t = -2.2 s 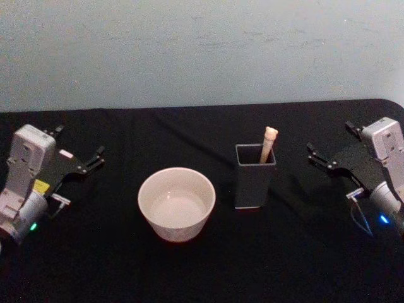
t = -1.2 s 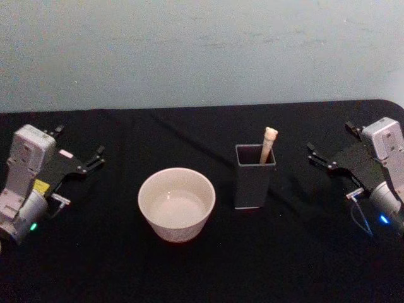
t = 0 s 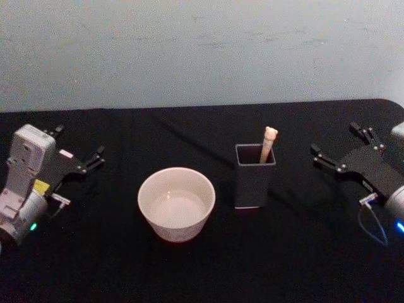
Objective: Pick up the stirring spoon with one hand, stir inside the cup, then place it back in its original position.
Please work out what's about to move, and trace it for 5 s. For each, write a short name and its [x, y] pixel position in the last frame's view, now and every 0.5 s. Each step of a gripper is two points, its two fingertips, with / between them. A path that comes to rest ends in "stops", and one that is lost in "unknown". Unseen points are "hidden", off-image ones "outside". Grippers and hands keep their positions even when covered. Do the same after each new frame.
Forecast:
robot's right gripper: [316, 147]/[353, 126] [290, 159]/[324, 139] [268, 148]/[300, 129] [256, 145]/[287, 127] [256, 143]/[286, 125] [255, 143]/[285, 126] [255, 144]/[285, 127] [255, 144]/[285, 127] [259, 141]/[280, 129] [267, 138]/[274, 133] [267, 137]/[274, 133]

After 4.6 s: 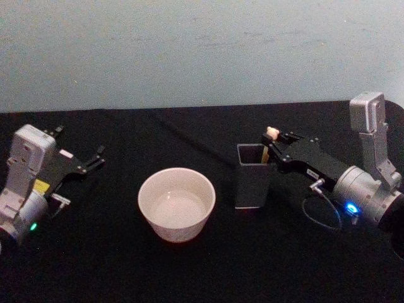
metal spoon with beige handle: [261, 166] [261, 166] [264, 149] [265, 129] [253, 105] [219, 116] [191, 149] [184, 179] [175, 189] [179, 176] [181, 169]
robot's right gripper: [267, 137]/[274, 133] [267, 137]/[274, 133] [270, 127]/[277, 124] [279, 99]/[286, 95] [269, 70]/[276, 67] [229, 82]/[236, 78] [193, 120]/[199, 114] [182, 154]/[187, 147] [167, 165]/[172, 158] [163, 148]/[169, 142] [181, 138]/[187, 132]

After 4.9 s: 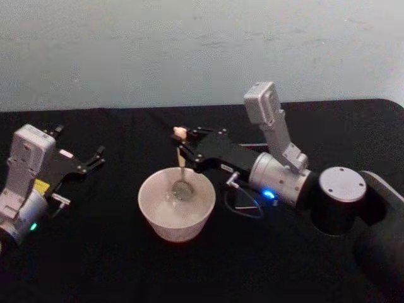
metal spoon with beige handle: [182, 166] [180, 183] [177, 200] [171, 180] [180, 174] [189, 185] [177, 197] [171, 188] [185, 175] [185, 180] [175, 193]
robot's right gripper: [176, 138]/[182, 132] [190, 154]/[196, 147] [173, 175]/[178, 168] [159, 156]/[164, 149] [176, 140]/[182, 134] [189, 161]/[195, 154] [172, 176]/[177, 169] [157, 159]/[162, 152] [176, 139]/[182, 133] [190, 153]/[195, 147] [169, 169]/[175, 162]

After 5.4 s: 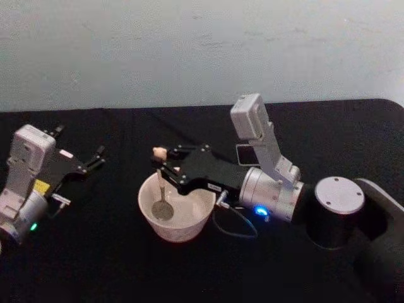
metal spoon with beige handle: [162, 186] [177, 169] [184, 164] [193, 154] [214, 135] [244, 118] [264, 119] [261, 134] [258, 150] [256, 163] [256, 166]
robot's right gripper: [156, 160]/[162, 153] [172, 141]/[178, 135] [182, 136]/[188, 130] [194, 123]/[201, 119] [220, 101]/[227, 98] [261, 81]/[269, 79] [281, 84]/[288, 81] [277, 102]/[284, 99] [268, 123]/[275, 121] [264, 135]/[271, 133] [263, 139]/[270, 136]

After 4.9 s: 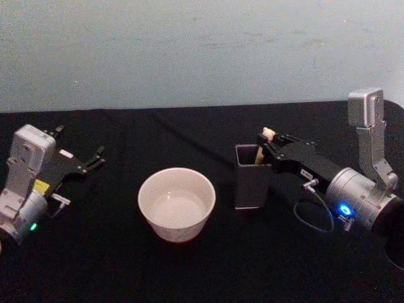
robot's right gripper: [263, 139]/[270, 136] [263, 139]/[270, 136] [260, 139]/[272, 134] [253, 142]/[279, 131] [251, 141]/[284, 127] [281, 86]/[325, 73] [300, 119]/[342, 110] [299, 144]/[339, 138] stops

